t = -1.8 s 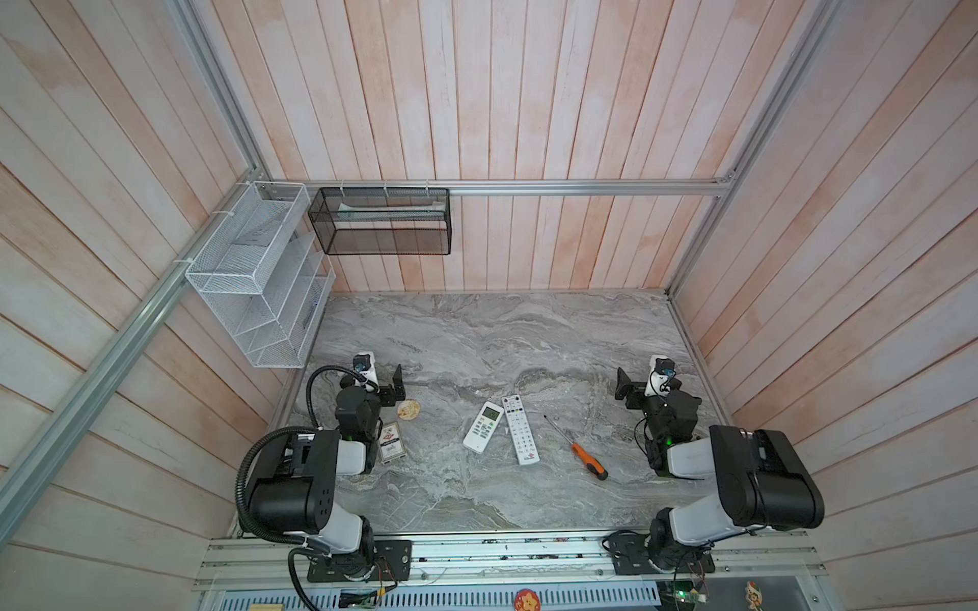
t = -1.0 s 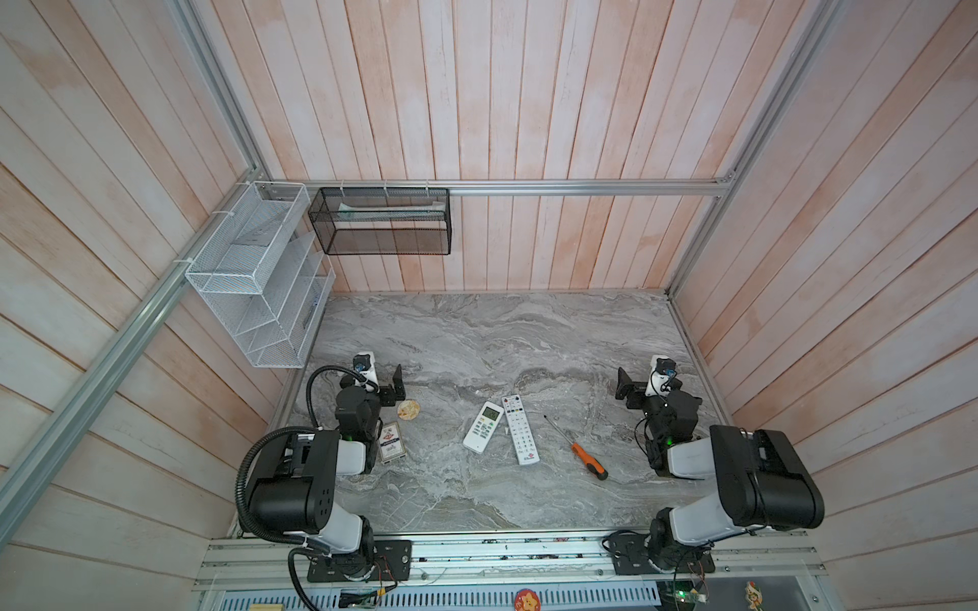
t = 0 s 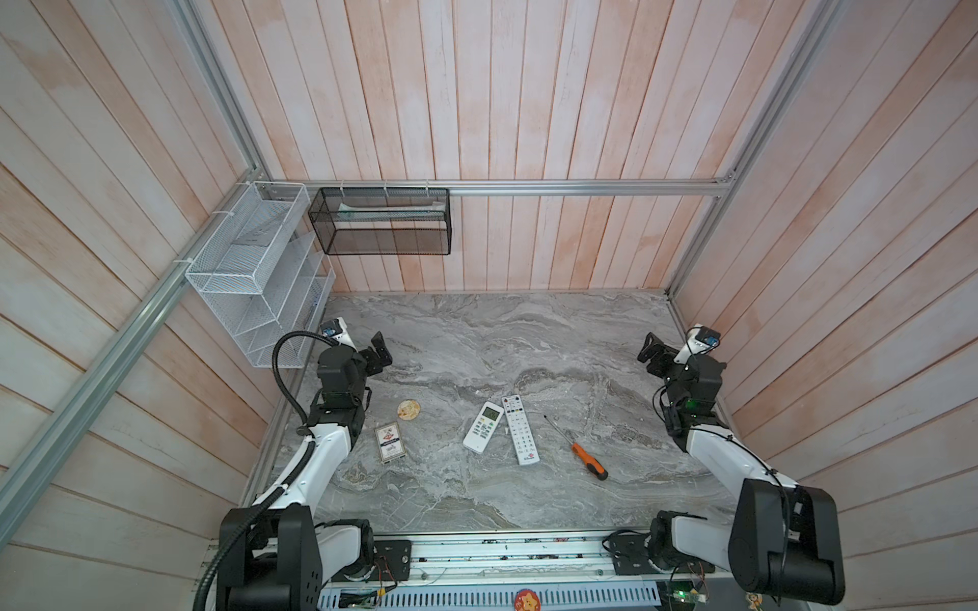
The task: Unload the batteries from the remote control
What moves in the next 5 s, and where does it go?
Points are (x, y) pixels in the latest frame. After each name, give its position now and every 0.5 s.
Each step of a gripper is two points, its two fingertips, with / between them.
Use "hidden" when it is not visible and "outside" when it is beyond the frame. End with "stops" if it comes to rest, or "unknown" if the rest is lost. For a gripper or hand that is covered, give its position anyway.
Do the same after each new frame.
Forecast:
long white remote control: (521, 429) (521, 429) (521, 429) (521, 429) (522, 429) (520, 397) (515, 366) (503, 352) (498, 355) (499, 354) (483, 362)
robot's left gripper: (342, 347)/(379, 334) (384, 376)/(413, 359) (408, 404)/(431, 384) (410, 404)/(433, 384) (410, 405)/(432, 384) (427, 400)/(451, 384) (464, 348)/(475, 339) (493, 329)/(494, 326) (498, 329)/(497, 326) (498, 331)/(498, 326) (471, 345)/(477, 332)
robot's right gripper: (650, 335)/(684, 350) (560, 343)/(589, 348) (510, 431)/(541, 424) (510, 443)/(540, 435) (514, 441)/(535, 434) (516, 433)/(532, 428) (509, 374)/(514, 377) (507, 365)/(503, 370) (502, 368)/(498, 373) (503, 363)/(500, 368) (495, 330)/(515, 324)

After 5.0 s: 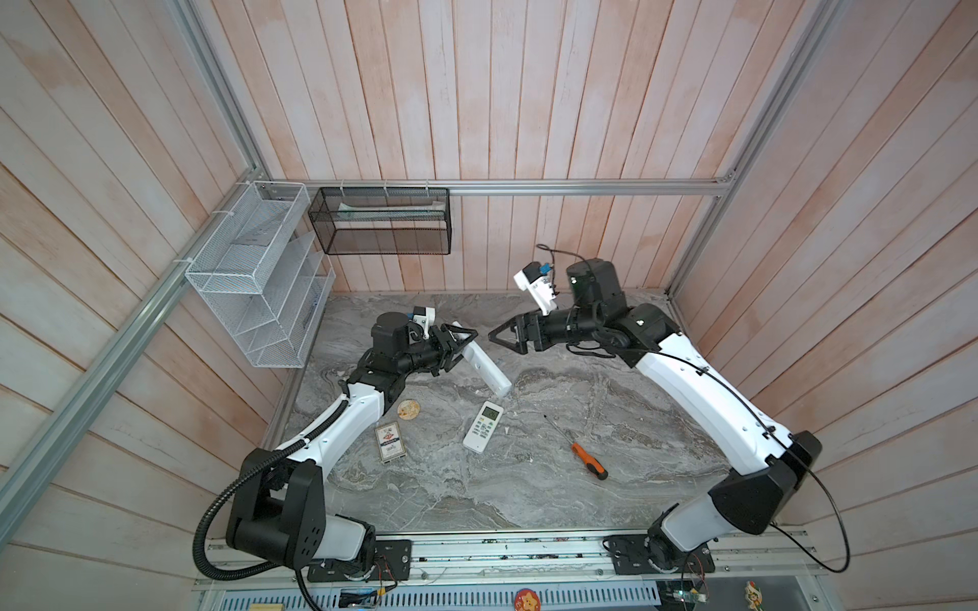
long white remote control: (481, 362) (478, 366) (477, 369) (484, 363) (486, 362) (482, 369) (482, 372) (478, 377) (468, 377) (473, 376) (480, 377)
robot's left gripper: (470, 347)/(476, 334) (464, 353)/(471, 339) (464, 354)/(471, 341) (464, 355)/(472, 341) (460, 344)/(461, 328) (463, 344)/(464, 331) (469, 342)/(469, 338) (464, 346)/(465, 343) (446, 364)/(450, 360) (454, 361)/(457, 358) (466, 363)/(469, 360)
robot's right gripper: (491, 336)/(511, 329) (477, 378)/(496, 368) (477, 380)/(483, 377) (481, 379)/(485, 377) (491, 373)/(492, 374) (488, 381)/(488, 382) (489, 383)/(489, 384) (516, 345)/(530, 349) (523, 353)/(545, 363) (508, 365)/(531, 377) (495, 368)/(517, 381)

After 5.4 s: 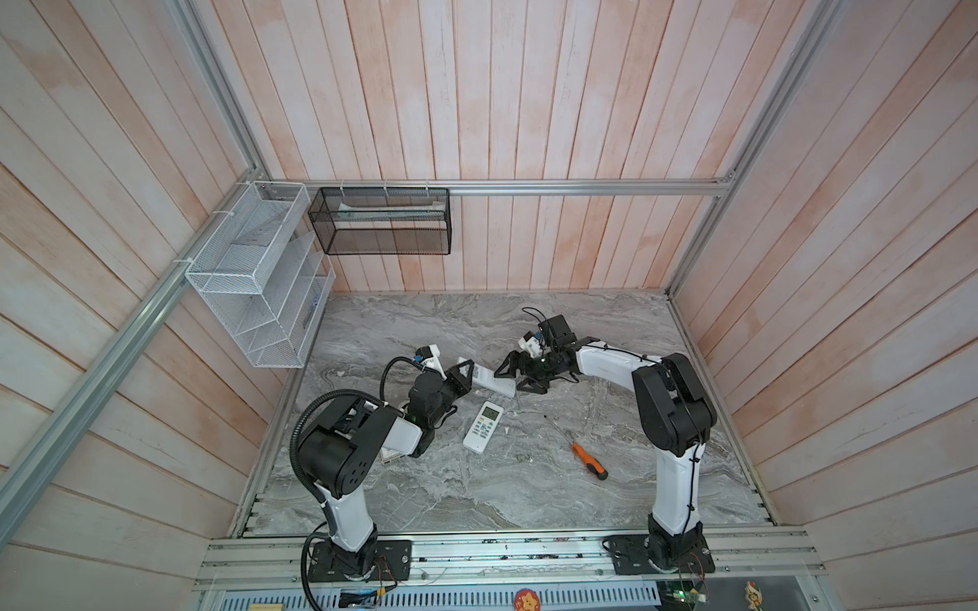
long white remote control: (486, 377) (483, 377) (481, 377) (480, 375) (484, 373) (488, 374) (482, 374) (482, 382) (488, 389) (488, 394) (489, 399)
small white battery cover: (503, 385) (501, 386) (499, 386) (498, 384) (505, 384) (524, 388) (544, 409) stops
robot's left gripper: (468, 364)/(472, 362) (468, 366)/(471, 364) (466, 365)/(469, 363) (464, 361)/(468, 359) (475, 358)/(480, 358) (478, 359)/(483, 358) (467, 357)/(471, 356) (465, 368)/(467, 364) (471, 378)/(476, 370) (464, 390)/(476, 371) (456, 399)/(473, 378)
robot's right gripper: (494, 376)/(516, 388) (491, 380)/(513, 392) (490, 379)/(510, 390) (487, 377)/(514, 382) (497, 378)/(526, 381) (516, 377)/(548, 380) (516, 362)/(544, 367) (525, 379)/(552, 383) (545, 398)/(573, 402) (558, 430)/(589, 432) (563, 442)/(595, 445)

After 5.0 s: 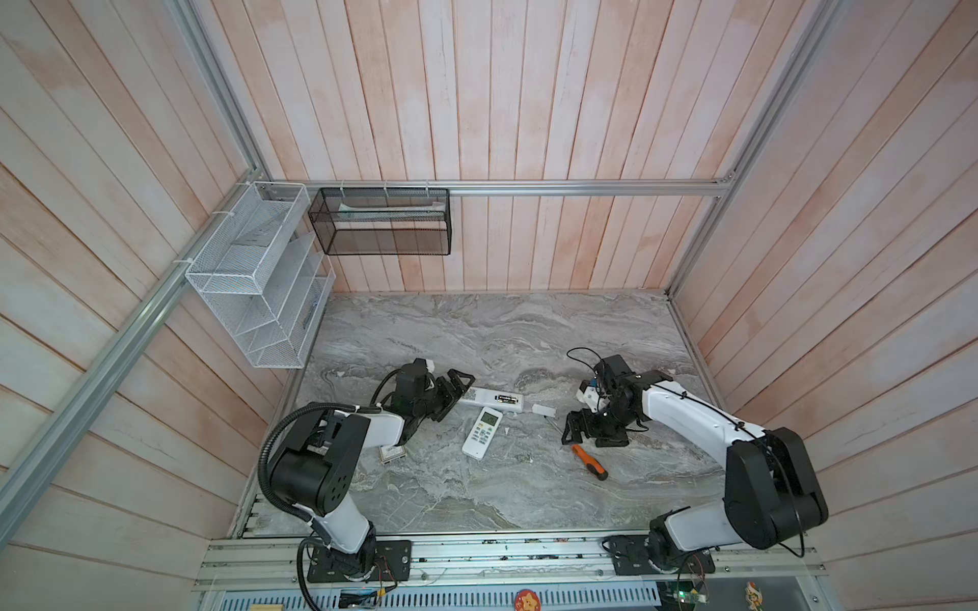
orange-handled screwdriver: (579, 451) (579, 451) (579, 451) (577, 453) (569, 459) (564, 461) (562, 462) (553, 457) (522, 419) (499, 394) (494, 388)
robot's left gripper: (456, 399)/(473, 378) (434, 395)/(455, 377) (433, 399)/(452, 383) (440, 409)/(455, 388) (442, 411)/(456, 390) (444, 414)/(459, 393) (447, 414)/(461, 391) (447, 410)/(461, 388) (458, 393)/(469, 375) (473, 354)/(474, 339) (476, 343)/(473, 331)
robot's right gripper: (563, 442)/(595, 445) (558, 437)/(589, 442) (565, 443)/(596, 450) (563, 449)/(593, 454) (552, 472)/(580, 472) (559, 472)/(571, 472) (556, 470)/(564, 469) (556, 472)/(562, 471) (521, 427)/(525, 427) (497, 397)/(497, 398) (494, 390)/(494, 392)

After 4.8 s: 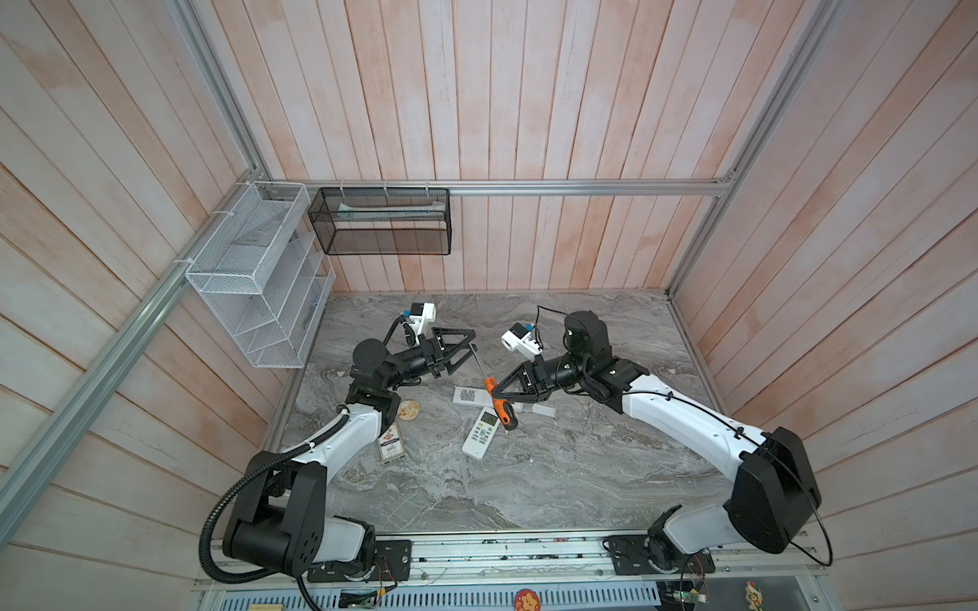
orange-handled screwdriver: (494, 391) (495, 383) (495, 383) (495, 383) (495, 383) (500, 377) (491, 380) (487, 368) stops
robot's left gripper: (475, 346)/(474, 333) (475, 340)/(472, 332) (474, 337)/(473, 334) (475, 337)/(474, 334) (476, 335)/(476, 334) (476, 332)/(476, 332) (457, 351)/(457, 350) stops
robot's right gripper: (493, 394)/(493, 396) (495, 387)/(494, 390) (495, 388)/(494, 390) (494, 389)/(493, 391) (495, 389)/(494, 391) (507, 363)/(514, 371) (524, 331)/(545, 337) (517, 345)/(538, 353) (499, 362)/(517, 367) (488, 370)/(504, 374) (488, 369)/(496, 371)

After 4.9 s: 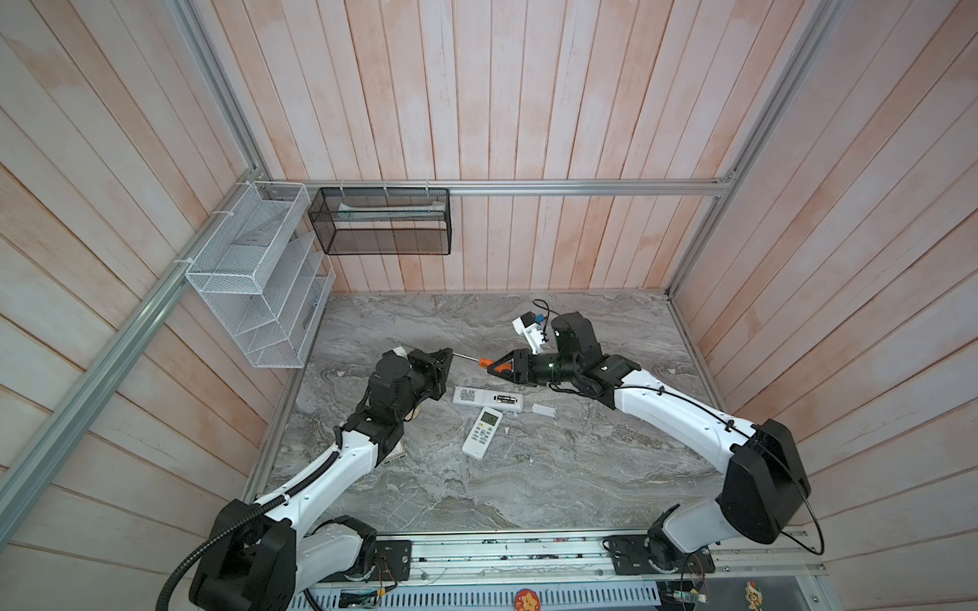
orange-handled screwdriver: (489, 364) (487, 365) (498, 358) (513, 362) (528, 367) (544, 375) (543, 375) (538, 367) (538, 374) stops
robot's left gripper: (450, 351)/(450, 350) (450, 354)/(450, 353) (440, 366)/(439, 346) (445, 389)/(461, 368) (446, 395)/(466, 378) (468, 401)/(493, 401) (465, 388)/(491, 401) (468, 383)/(483, 413) (459, 374)/(464, 406) (463, 372)/(465, 405) (469, 388)/(469, 412)
robot's right gripper: (488, 369)/(497, 372) (487, 368)/(491, 369) (500, 364)/(505, 366) (524, 367)/(530, 367) (523, 362)/(530, 361) (547, 384)/(555, 383) (547, 388)/(554, 385) (539, 369)/(545, 365) (542, 380)/(548, 376) (549, 385)/(555, 382) (549, 386)/(555, 383)

